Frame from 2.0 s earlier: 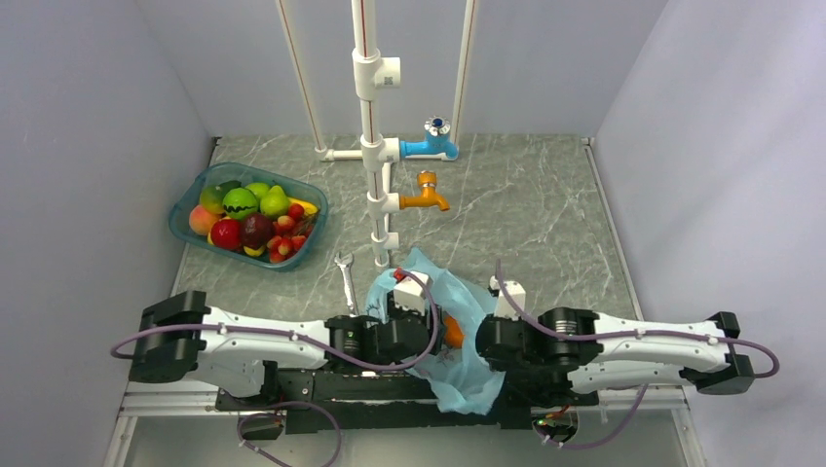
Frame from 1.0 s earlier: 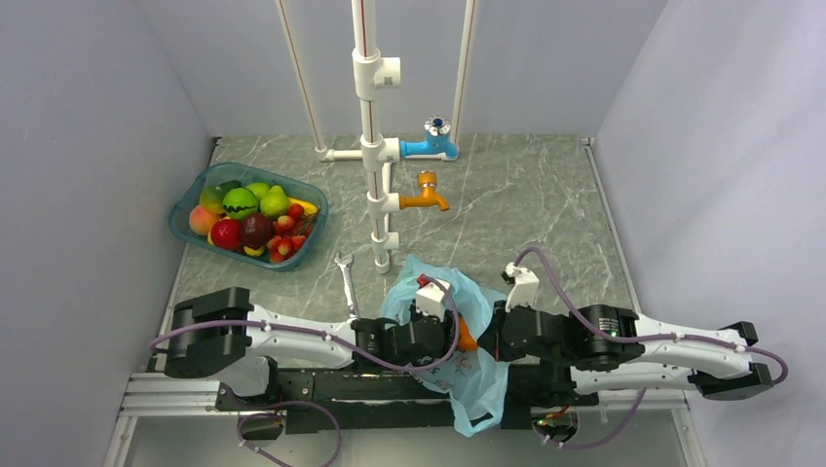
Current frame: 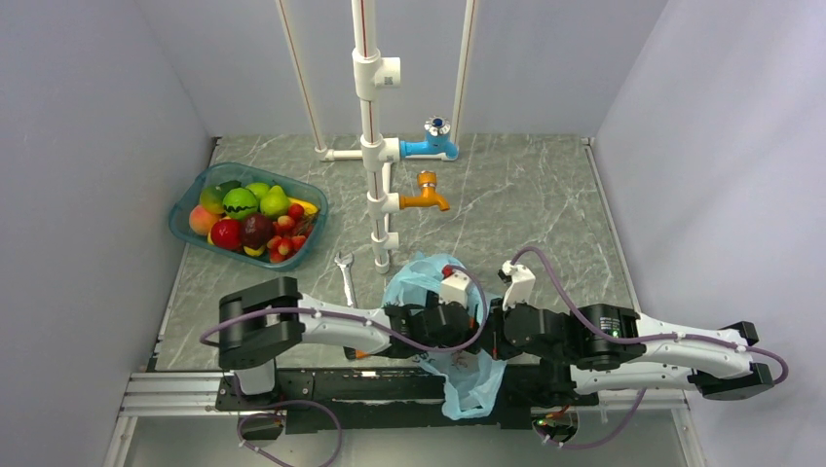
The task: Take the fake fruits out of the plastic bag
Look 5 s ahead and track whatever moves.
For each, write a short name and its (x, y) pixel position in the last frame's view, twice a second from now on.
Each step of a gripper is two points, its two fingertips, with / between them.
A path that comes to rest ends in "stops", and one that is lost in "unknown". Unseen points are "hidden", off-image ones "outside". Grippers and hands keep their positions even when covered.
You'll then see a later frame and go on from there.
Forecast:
light blue plastic bag: (447, 333) (452, 332) (448, 328) (445, 328) (438, 328) (437, 326) stops
fake orange: hidden hidden (443, 335) (410, 318) (341, 286) (275, 236) (217, 212) (198, 221) (202, 221) (203, 223) hidden
robot's left gripper: (453, 322)/(484, 335) (462, 327)/(482, 336) (445, 321)/(465, 329) (406, 311)/(426, 318) (327, 272)/(350, 272) (246, 224)/(269, 213) (184, 203)/(203, 188) (171, 223)/(190, 209) (189, 224)/(210, 209) (183, 224)/(214, 203) (186, 197)/(224, 178)

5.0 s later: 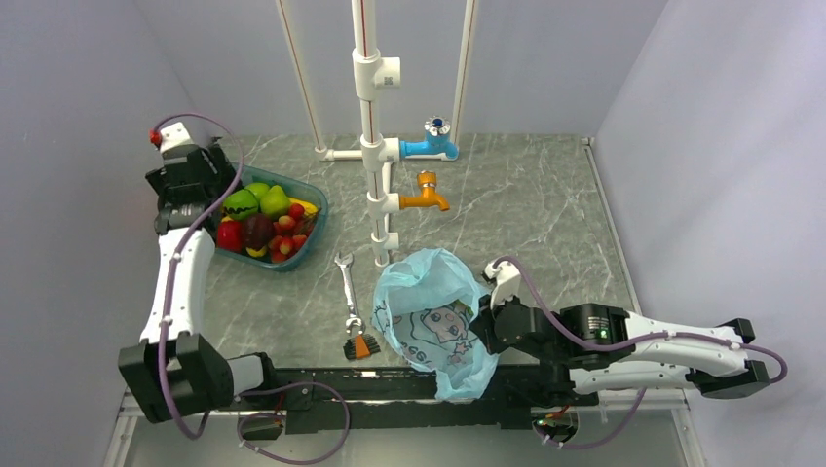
robot's left gripper: (187, 195)/(226, 177) (293, 257)/(321, 251) (383, 326)/(407, 343) (430, 321)/(452, 333) (428, 313)/(446, 319) (416, 287)/(436, 290) (420, 283)/(439, 286) (423, 290)/(441, 293) (412, 306)/(429, 309) (400, 312)/(421, 314) (400, 312)/(423, 314)
robot's right gripper: (470, 325)/(471, 325) (462, 348)/(463, 348) (456, 347)/(456, 347) (449, 340)/(450, 340) (449, 341)/(449, 341) (458, 378)/(472, 372) (450, 367)/(481, 355) (443, 330)/(475, 310) (438, 315)/(473, 296) (442, 301)/(445, 299) (435, 317)/(435, 316)

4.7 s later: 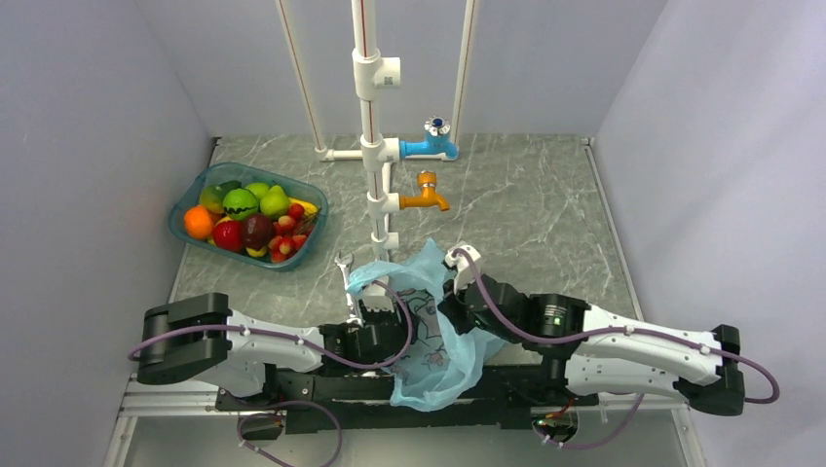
light blue plastic bag: (425, 325) (434, 333) stops
round bumpy green fruit: hidden (421, 306) hidden hidden hidden hidden (419, 318) (375, 282) (331, 246) hidden hidden
robot's left gripper: (397, 315)/(419, 317) (403, 308)/(434, 311) (410, 297)/(445, 299) (407, 290)/(439, 291) (416, 290)/(439, 292) (430, 317)/(452, 325) (415, 323)/(431, 333) (401, 323)/(414, 337) (339, 251)/(364, 259) (277, 205)/(302, 200) (262, 172)/(285, 165)
robot's right gripper: (439, 306)/(439, 305) (436, 326)/(437, 326) (443, 330)/(443, 330) (445, 334)/(445, 333) (445, 333)/(446, 333) (447, 331)/(447, 331) (451, 327)/(451, 327) stops

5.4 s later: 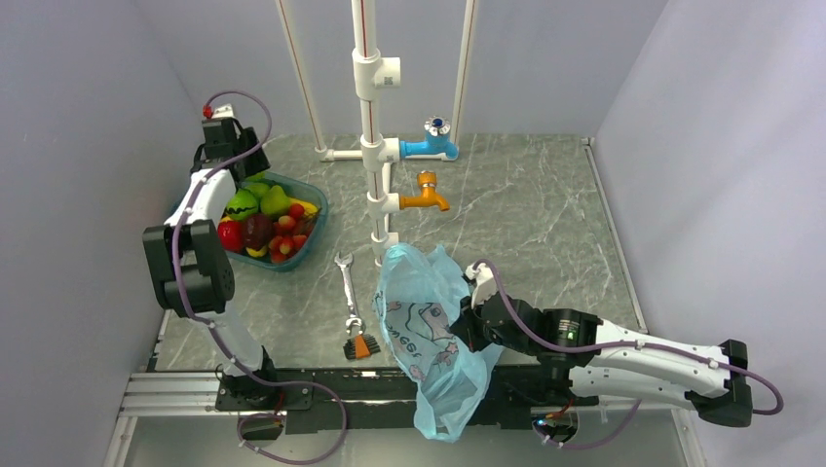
bunch of green grapes: hidden hidden hidden hidden hidden hidden (443, 295) (443, 300) (436, 314) (429, 328) (423, 339)
robot's left gripper: (243, 169)/(265, 162) (246, 177)/(267, 169) (242, 179)/(271, 169) (236, 176)/(266, 165) (278, 213)/(310, 207) (328, 296)/(348, 291) (372, 322)/(394, 329) (415, 324)/(431, 343) (404, 324)/(418, 341) (403, 331)/(422, 345) (398, 330)/(426, 341)
robot's right gripper: (451, 327)/(451, 327) (450, 326)/(451, 325) (449, 327)/(450, 327) (449, 327)/(450, 327) (454, 319)/(454, 318) (453, 319)/(453, 319) (456, 318)/(456, 318) (455, 320)/(455, 320) (422, 313)/(423, 313) (416, 312)/(416, 311) (463, 331)/(463, 331)

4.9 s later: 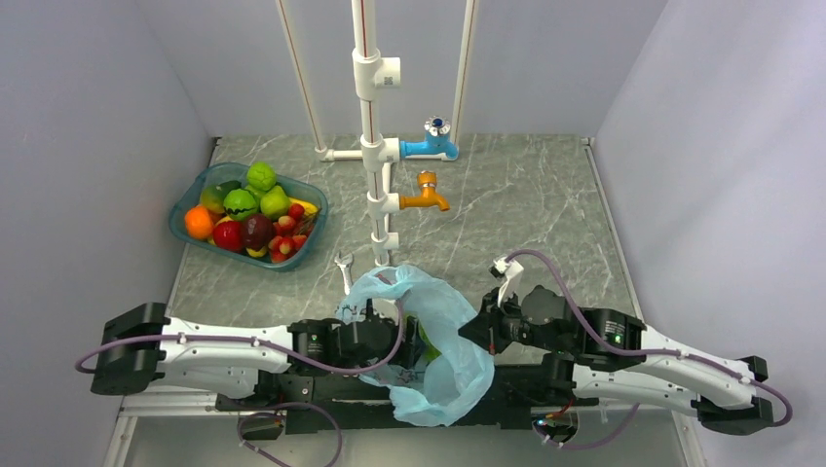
light blue plastic bag: (423, 343) (424, 340) (425, 335) (421, 324) (415, 310) (418, 311) (421, 311) (423, 312) (426, 313) (435, 313) (446, 309)
bunch of green grapes: (423, 339) (424, 338) (426, 336) (426, 325) (420, 331) (428, 338) (432, 343) (439, 349) (445, 355) (423, 329) (376, 269)
robot's left gripper: (401, 332)/(427, 345) (394, 327)/(427, 331) (418, 324)/(433, 324) (428, 305)/(431, 306) (412, 326)/(415, 327) (431, 346)/(433, 349) (426, 342)/(427, 346) (426, 356)/(428, 359) (448, 369)/(451, 374) (417, 326)/(419, 330) (367, 271)/(371, 273)
robot's right gripper: (459, 330)/(459, 330) (458, 332)/(458, 332) (459, 332)/(460, 331) (450, 337)/(451, 336) (462, 314)/(462, 314) (461, 315)/(462, 315) (471, 306)/(472, 306) (465, 295)/(466, 295) (464, 288)/(465, 287) (484, 299)/(484, 299) (491, 296)/(492, 296)

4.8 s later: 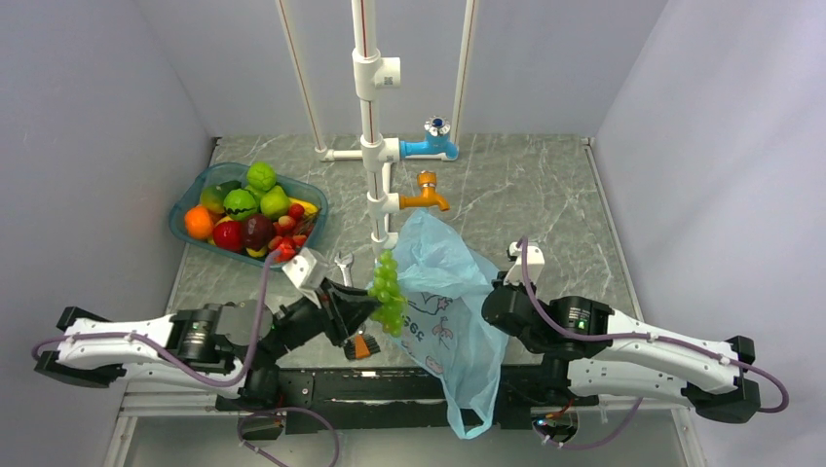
light blue plastic bag: (448, 313) (443, 301) (443, 293) (436, 303) (434, 313) (435, 317) (440, 316) (446, 314) (452, 311) (462, 303) (496, 278)
bunch of green grapes: (387, 293) (358, 232) (342, 205) (322, 186) (294, 196) (282, 209) (279, 214) stops
robot's left gripper: (380, 295)/(383, 298) (345, 231)/(349, 233) (331, 194)/(335, 196) (321, 190)/(325, 190) (277, 176)/(280, 175) (272, 202)/(276, 201) (274, 205)/(277, 205) (270, 207)/(276, 206) (261, 206)/(285, 203) (261, 194)/(291, 193) (272, 184)/(303, 187)
robot's right gripper: (491, 296)/(491, 296) (491, 296)/(492, 296) (491, 296)/(492, 296) (492, 297)/(492, 297) (490, 298)/(491, 298) (489, 296)/(489, 296) (488, 297)/(488, 297) (497, 300)/(497, 300) (501, 296)/(501, 296) (512, 288)/(512, 288) (550, 256)/(551, 256)

